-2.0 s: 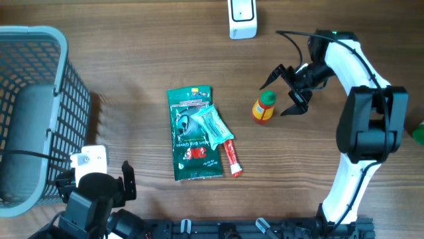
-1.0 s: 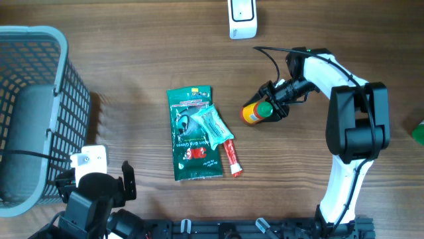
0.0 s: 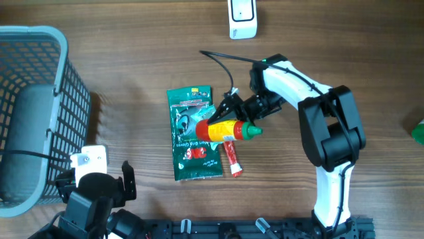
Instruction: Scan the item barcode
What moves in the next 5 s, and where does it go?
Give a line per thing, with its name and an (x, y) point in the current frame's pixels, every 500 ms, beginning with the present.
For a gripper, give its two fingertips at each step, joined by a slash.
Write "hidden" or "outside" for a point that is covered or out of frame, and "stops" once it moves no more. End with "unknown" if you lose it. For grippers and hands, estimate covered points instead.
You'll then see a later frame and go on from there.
red and yellow sauce bottle with green cap: (225, 131) (262, 91) (258, 62) (253, 32) (276, 29) (341, 63) (405, 98) stops
small light teal packet: (212, 126) (212, 126) (212, 126) (212, 126) (212, 126) (212, 126) (212, 126) (212, 126) (212, 126) (208, 117) (198, 104)
robot's right gripper: (210, 124)/(218, 138) (254, 81)/(263, 94) (266, 15)/(278, 27) outside outside/(319, 11) (416, 73)/outside outside (247, 67)/(278, 72) (194, 135)/(217, 121) (209, 114)/(210, 113) (198, 108)/(199, 108)

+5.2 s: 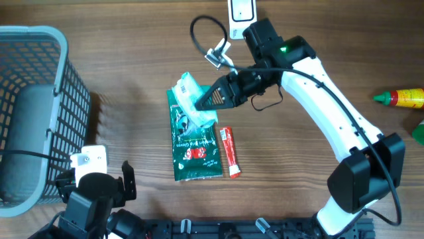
small light teal packet: (194, 100) (214, 145) (222, 137) (234, 74) (241, 29) (260, 14) (296, 29) (338, 47) (380, 66) (399, 74) (399, 74)
robot's right gripper: (198, 108)/(198, 108) (215, 144)/(215, 144) (231, 172)/(230, 171) (247, 77)/(249, 76) (256, 26)/(257, 25) (254, 21)/(255, 21) (365, 40)/(366, 40) (394, 70)/(417, 92) (284, 48)/(315, 61) (249, 101)/(282, 98) (232, 158)/(248, 159)

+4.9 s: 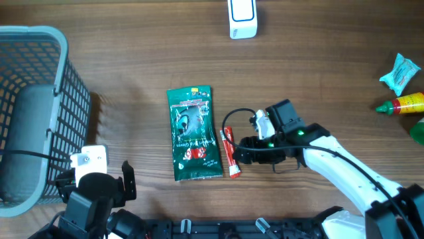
red stick sachet: (230, 152) (231, 152) (236, 145) (242, 134) (250, 114) (266, 36) hidden hidden hidden hidden hidden
robot's right gripper: (234, 157)/(250, 157) (225, 166)/(236, 167) (242, 168)/(243, 168) (253, 176)/(253, 175) (249, 129)/(249, 128) (274, 56)/(275, 55) (272, 11)/(272, 11) (284, 11)/(285, 10) outside outside (328, 35)/(338, 44)

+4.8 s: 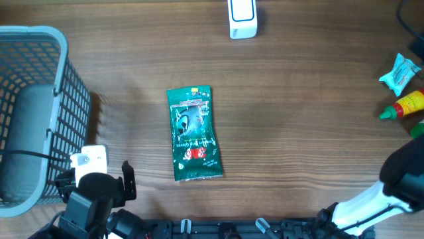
green 3M gloves package: (194, 133) (194, 133) (194, 133) (192, 132) (189, 133) (191, 131) (197, 129) (217, 122) (238, 108) (255, 97) (236, 96)
robot's left gripper: (82, 167)/(126, 164) (82, 167)/(126, 164) (82, 167)/(126, 164) (82, 167)/(126, 164) (82, 167)/(126, 164) (82, 167)/(126, 164) (82, 167)/(126, 164) (82, 167)/(126, 164) (118, 131)/(156, 131) (182, 122)/(189, 110) (188, 125)/(185, 112)
robot's right gripper: (418, 37)/outside (209, 79)/(238, 79) (167, 131)/(195, 121) (169, 136)/(197, 126) (185, 133)/(188, 132) (188, 134)/(189, 134) (187, 138)/(187, 138) (210, 110)/(210, 111) (231, 95)/(231, 97) (242, 87)/(242, 88) (231, 89)/(231, 90)

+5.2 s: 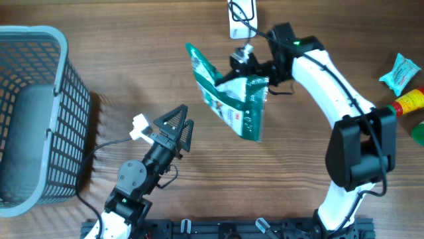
green 3M gloves package: (229, 95) (197, 82) (191, 85) (186, 87) (188, 92) (194, 99) (201, 105) (202, 106) (202, 107) (213, 108) (230, 110)
robot's left gripper: (191, 119)/(185, 106) (185, 106)/(172, 94) (174, 99)/(157, 90) (160, 93)/(153, 91) (163, 93)/(163, 93) (184, 100)/(184, 100) (183, 100)/(183, 100) (183, 100)/(183, 100) (184, 101)/(184, 101) (181, 99)/(181, 99) (185, 109)/(187, 101)
robot's right gripper: (213, 86)/(214, 87) (183, 73)/(184, 74) (176, 80)/(176, 81) (174, 83)/(174, 84) (196, 55)/(198, 66) (219, 82)/(227, 86) (235, 97)/(234, 90) (207, 119)/(207, 117) (227, 114)/(229, 110) (209, 122)/(208, 113) (228, 122)/(228, 122)

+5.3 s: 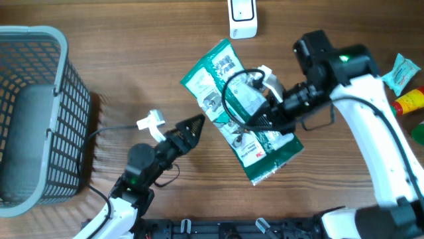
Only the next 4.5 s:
green 3M gloves package: (241, 111) (257, 93) (270, 71) (280, 54) hidden (276, 19) (339, 26) (371, 43) (365, 63) (365, 63)
robot's left gripper: (191, 124)/(203, 117) (165, 148)/(198, 144) (152, 150)/(186, 144) stops
robot's right gripper: (247, 126)/(248, 126) (253, 126)/(253, 125) (251, 117)/(251, 117) (297, 51)/(297, 51) (302, 13)/(302, 12) (281, 20)/(281, 20) (352, 33)/(352, 32) (366, 67)/(400, 69) (376, 6)/outside (350, 125)/(398, 130)

